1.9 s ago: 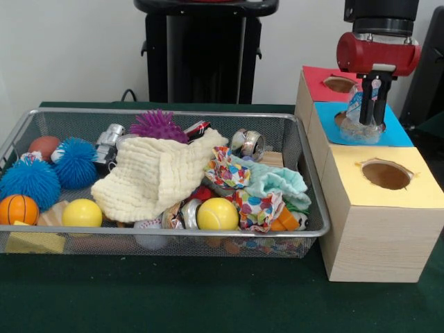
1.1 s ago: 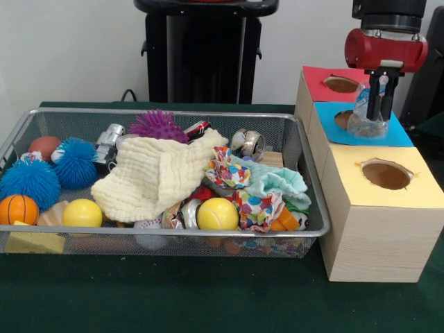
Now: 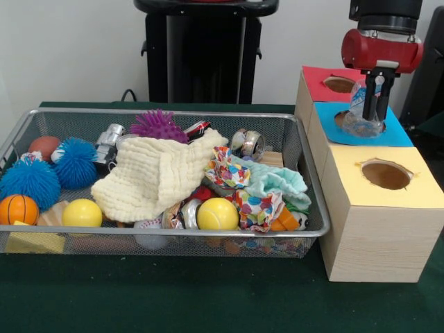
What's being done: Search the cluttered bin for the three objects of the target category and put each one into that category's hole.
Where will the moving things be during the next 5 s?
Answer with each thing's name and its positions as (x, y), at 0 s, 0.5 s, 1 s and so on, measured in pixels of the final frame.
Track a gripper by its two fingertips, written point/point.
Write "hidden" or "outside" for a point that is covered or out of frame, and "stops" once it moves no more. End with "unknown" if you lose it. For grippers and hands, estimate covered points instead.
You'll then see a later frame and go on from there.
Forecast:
gripper: (371, 118)/(371, 118) (370, 117)/(370, 117) (364, 115)/(364, 115) (363, 115)/(363, 115) (364, 115)/(364, 115) (366, 115)/(366, 115) (364, 122)/(359, 122) (367, 125)/(345, 123) (371, 117)/(347, 115) (358, 93)/(332, 89) (312, 70)/(281, 66)

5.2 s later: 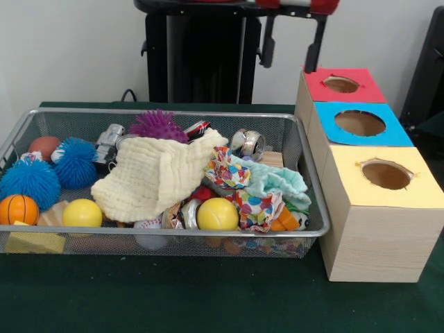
mint green cloth: (271, 182) (271, 182) (271, 182) (271, 182) (271, 182) (267, 181) (259, 180) (255, 180) (259, 182) (271, 185) (277, 186)
crumpled polka-dot paper: (227, 169) (227, 169) (227, 169) (227, 169) (223, 172) (206, 182) (189, 183) (175, 191) (184, 206) stops
crumpled polka-dot paper: (258, 211) (258, 211) (258, 211) (258, 211) (258, 211) (258, 211) (258, 211) (258, 211) (258, 211) (255, 209) (248, 207)
gripper: (297, 71)/(265, 66) (263, 102)/(232, 98) (275, 127)/(247, 124) (271, 139)/(245, 138) (245, 155)/(219, 154) (225, 170)/(199, 170) (201, 171)/(173, 170) (150, 160)/(121, 158) (201, 169)/(174, 170) (253, 171)/(230, 174) (259, 182)/(236, 185)

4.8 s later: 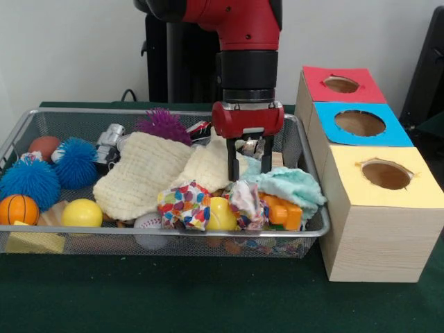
cream cloth: (165, 174) (160, 175) (151, 176) (148, 177) (150, 177) (152, 175) (157, 173) (158, 173) (157, 173) (146, 159) (148, 123)
mint green cloth: (281, 187) (272, 186) (261, 184) (257, 183) (259, 183) (262, 184) (267, 183) (268, 183) (266, 183) (234, 169) (209, 134)
purple spiky toy: (164, 131) (164, 131) (164, 131) (163, 131) (164, 131) (164, 130) (166, 130) (166, 130) (166, 130) (164, 133) (171, 137)
gripper: (260, 177)/(237, 180) (252, 182)/(228, 185) (193, 174)/(167, 174) (203, 174)/(179, 175) (208, 175)/(183, 175) (214, 177)/(190, 178) (222, 180)/(199, 181) (214, 183)/(214, 183) (211, 183)/(211, 183) (183, 136)/(183, 136) (180, 84)/(180, 84)

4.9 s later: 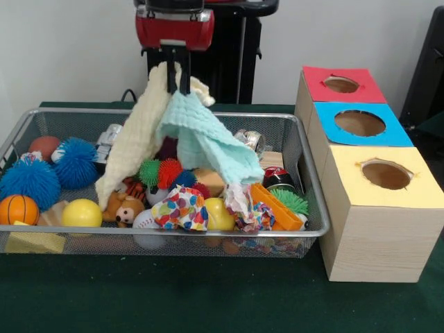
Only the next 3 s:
cream cloth: (144, 129) (163, 99) (185, 62) (178, 24) (182, 6) (174, 2) hidden
mint green cloth: (209, 139) (207, 114) (221, 76) (219, 43) (227, 17) (223, 3) hidden
gripper: (176, 93)/(176, 93) (197, 58)/(197, 58) (204, 6)/(204, 6) outside outside outside outside

